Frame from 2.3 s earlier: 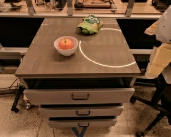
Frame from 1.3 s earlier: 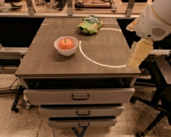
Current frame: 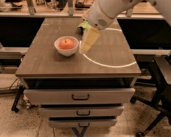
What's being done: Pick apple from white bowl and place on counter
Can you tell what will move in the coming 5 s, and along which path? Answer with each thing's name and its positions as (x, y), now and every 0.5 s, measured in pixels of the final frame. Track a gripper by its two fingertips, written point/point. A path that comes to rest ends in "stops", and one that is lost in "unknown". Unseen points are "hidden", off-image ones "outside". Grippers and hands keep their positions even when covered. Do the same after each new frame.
robot gripper: (82, 52)/(82, 17) (73, 50)/(74, 18) (64, 47)/(66, 20) (63, 45)/(65, 22) (63, 45)/(66, 24) (64, 45)/(66, 26) (65, 46)/(66, 28) (65, 47)/(66, 30) (64, 49)/(65, 33) (63, 50)/(64, 35) (63, 51)/(64, 36)

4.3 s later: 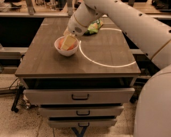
red apple: (66, 44) (66, 45) (66, 45) (66, 42) (67, 39) (65, 34) (60, 24) (53, 18) (49, 21) (48, 26) (48, 31)
robot gripper: (63, 50)/(64, 35) (63, 51)/(64, 36) (63, 51)/(63, 37) (64, 48)/(63, 34) (64, 44)/(64, 31) (63, 39)/(62, 26) (57, 30)/(56, 16) (51, 23)/(50, 10) (47, 26)/(47, 14) (46, 31)/(46, 20) (46, 36)/(46, 24)

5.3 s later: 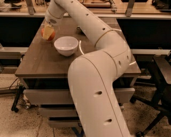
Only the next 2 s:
robot gripper: (45, 39)/(46, 27) (45, 41)/(46, 28) (46, 43)/(47, 26) (50, 40)/(52, 24) (54, 37)/(57, 21)

